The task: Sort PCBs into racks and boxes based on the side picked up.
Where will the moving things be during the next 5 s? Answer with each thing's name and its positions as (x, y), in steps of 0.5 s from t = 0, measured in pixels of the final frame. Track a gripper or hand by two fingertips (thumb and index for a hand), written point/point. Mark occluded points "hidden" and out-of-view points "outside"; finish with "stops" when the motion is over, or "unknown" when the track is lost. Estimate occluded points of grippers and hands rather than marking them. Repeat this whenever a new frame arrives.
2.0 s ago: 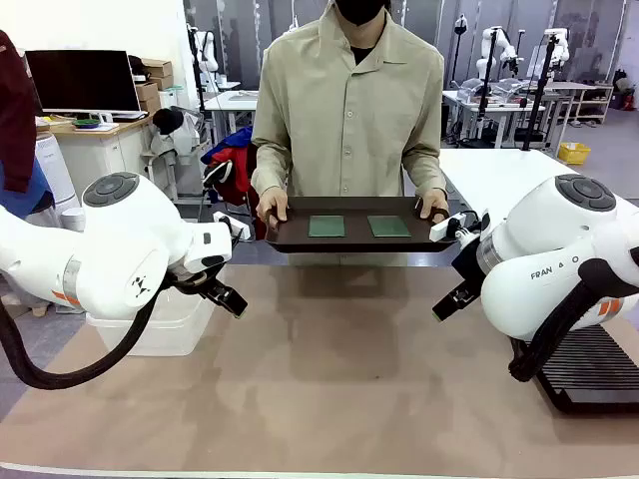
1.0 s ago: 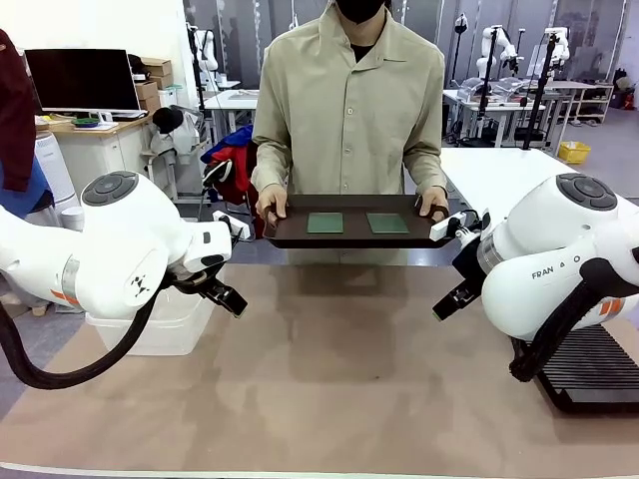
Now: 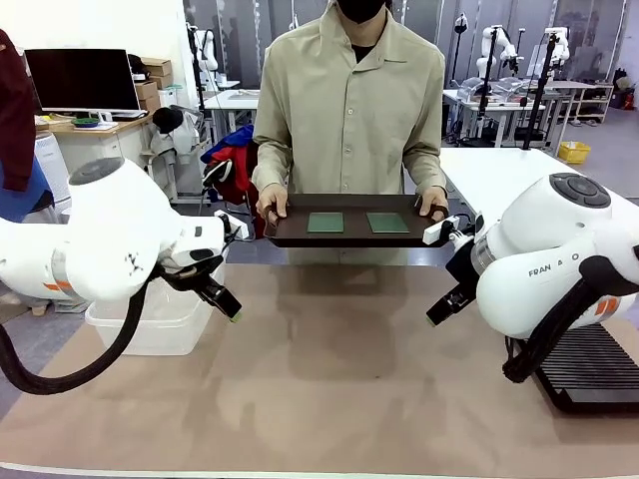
hand on the left: (283, 216)/(265, 218) (284, 216)/(266, 218) (283, 216)/(265, 218) (282, 216)/(264, 218) (282, 216)/(264, 218) (282, 216)/(264, 218) (282, 217)/(263, 219) (281, 218)/(263, 219) (279, 216)/(261, 218) (277, 214)/(260, 216) (301, 195)/(270, 203)
robot's left gripper: (236, 320)/(210, 299) (220, 310)/(204, 284) (213, 274)/(199, 245) (214, 265)/(200, 236) (215, 255)/(207, 233) (212, 226)/(209, 204) (219, 212)/(209, 185) stops
robot's right gripper: (462, 304)/(431, 324) (473, 286)/(445, 305) (491, 238)/(473, 256) (491, 221)/(475, 240) (493, 193)/(481, 210) (497, 152)/(487, 168) (503, 138)/(490, 153) (504, 138)/(491, 153) (504, 138)/(491, 153) (518, 142)/(505, 155) (521, 144)/(508, 156)

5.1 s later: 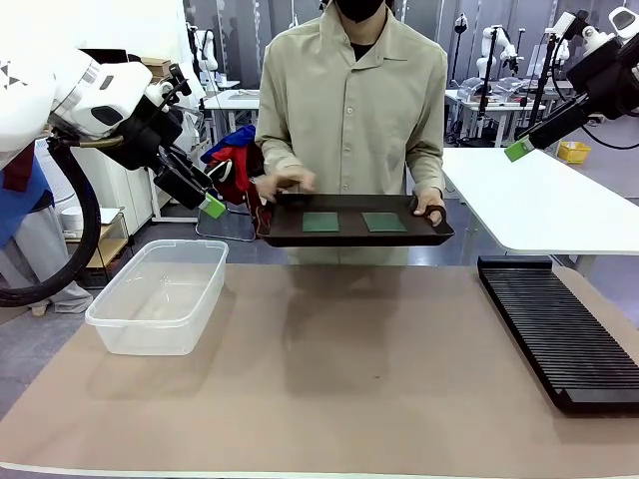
green circuit board: (321, 222) (309, 212) (270, 153) (231, 164) (233, 178) (243, 184) (248, 187) (251, 188) (252, 186) stops
green circuit board: (383, 222) (378, 221) (380, 214) (376, 219) (369, 217) (379, 224) stops
dark brown tray: (355, 221) (350, 220) (349, 210) (348, 217) (342, 216) (351, 224) stops
hand on the left: (309, 189)/(274, 199) (319, 205)/(287, 206) (283, 147)/(270, 155) (236, 154)/(224, 171) (239, 165)/(229, 180) (249, 171)/(236, 184) (255, 174)/(240, 186) (257, 175)/(243, 187) (259, 173)/(244, 185) (256, 171)/(241, 182) (254, 171)/(240, 182)
hand on the right: (416, 214)/(434, 222) (411, 212)/(429, 220) (414, 209)/(435, 218) (405, 211)/(425, 219) (401, 209)/(419, 217) (411, 213)/(429, 222) stops
robot's left gripper: (220, 213)/(209, 185) (220, 213)/(209, 185) (220, 213)/(209, 185) (220, 213)/(209, 185) (220, 213)/(209, 185) (220, 213)/(209, 185) (220, 213)/(209, 185) (217, 205)/(204, 189) (194, 162)/(188, 186) (194, 163)/(187, 190) (211, 139)/(205, 179)

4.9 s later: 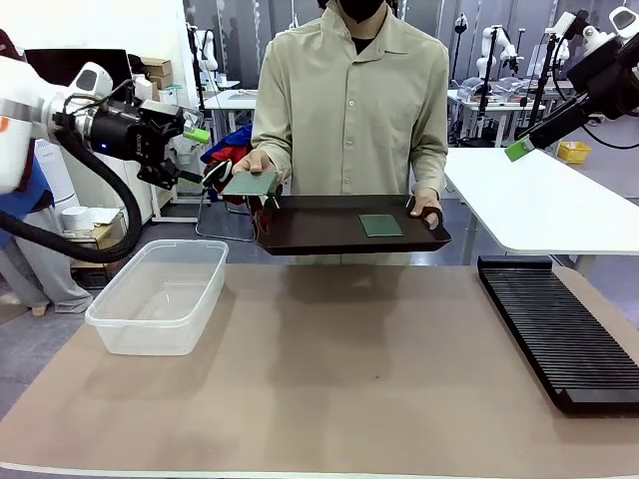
hand on the left: (255, 171)/(241, 182) (253, 172)/(240, 182) (252, 173)/(239, 183) (250, 173)/(237, 183) (249, 169)/(236, 180) (250, 172)/(237, 182) (250, 175)/(237, 184) (250, 176)/(237, 184) (250, 177)/(237, 185) (250, 176)/(237, 184) (254, 194)/(241, 201)
robot's left gripper: (209, 143)/(202, 181) (219, 142)/(215, 182) (229, 151)/(227, 192) (243, 163)/(242, 188) (239, 169)/(240, 181) (238, 187)/(238, 188) stops

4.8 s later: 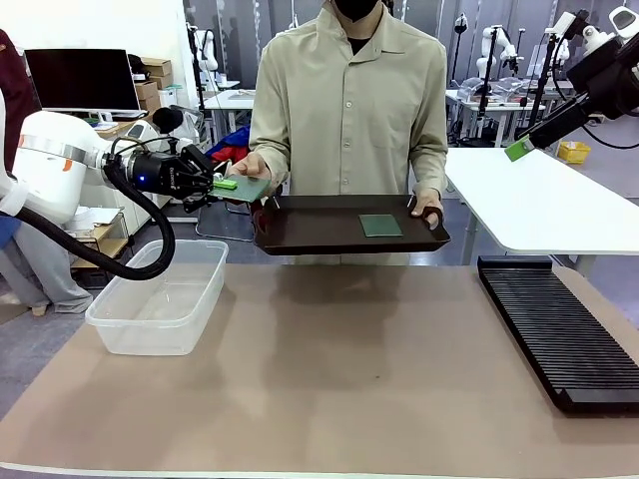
green circuit board: (239, 188) (239, 188) (239, 188) (234, 189) (210, 201) (190, 224) (169, 247) (167, 262) (178, 272) (187, 281) (188, 282)
green circuit board: (380, 226) (370, 224) (375, 222) (381, 221) (389, 221) stops
dark brown tray: (350, 225) (340, 224) (344, 222) (350, 221) (359, 219) stops
hand on the left: (251, 176)/(238, 184) (260, 223)/(246, 228) (262, 221)/(248, 225) (267, 218)/(252, 222) (279, 213)/(263, 218) stops
hand on the right: (414, 215)/(431, 224) (405, 214)/(421, 223) (410, 212)/(426, 221) (417, 212)/(433, 221) (425, 213)/(441, 222) stops
robot's left gripper: (236, 190)/(236, 191) (236, 190)/(236, 191) (236, 190)/(236, 191) (233, 193)/(233, 194) (205, 203)/(205, 204) (181, 219)/(181, 220) (163, 244)/(162, 244) (160, 269)/(159, 269) (176, 272)/(175, 273) (185, 282)/(184, 283) (190, 283)/(189, 283)

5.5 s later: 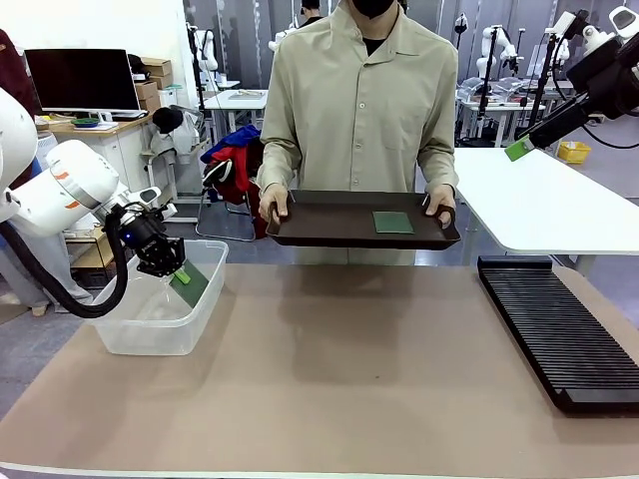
green circuit board: (189, 283) (184, 288) (181, 294) (180, 299) stops
robot's left gripper: (187, 285)/(186, 285) (182, 289)/(177, 292) (185, 286)/(165, 294) (185, 280)/(156, 290) (188, 275)/(157, 280) (190, 275)/(158, 278) (190, 275)/(158, 279) (190, 275)/(158, 279) (185, 273)/(156, 274) (167, 244)/(148, 238) (170, 212)/(160, 201)

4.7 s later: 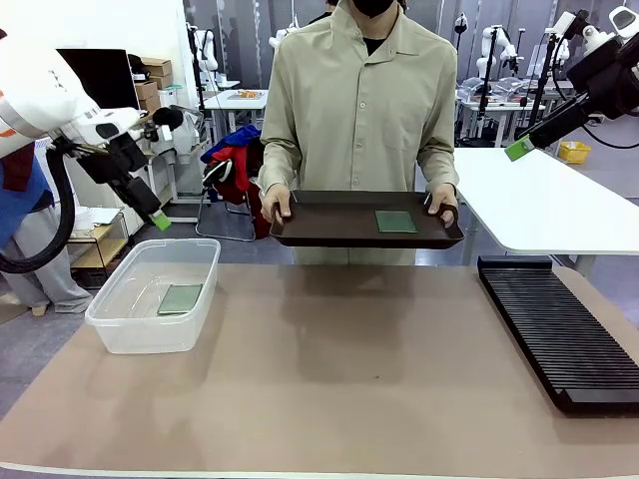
green circuit board: (395, 222) (395, 222) (395, 222) (396, 223) (396, 224) (395, 224) (392, 226) (393, 221) (382, 207) (359, 182) (310, 130)
hand on the left: (286, 215)/(270, 221) (286, 215)/(270, 221) (286, 215)/(270, 221) (286, 216)/(270, 222) (286, 217)/(270, 222) (287, 211)/(267, 220) (307, 191)/(280, 212) (374, 204)/(386, 216) (375, 195)/(391, 201) (347, 173)/(362, 177) (281, 133)/(310, 141)
robot's left gripper: (165, 230)/(150, 222) (175, 206)/(166, 193) (178, 206)/(169, 192) (180, 201)/(172, 187) (185, 177)/(184, 160) stops

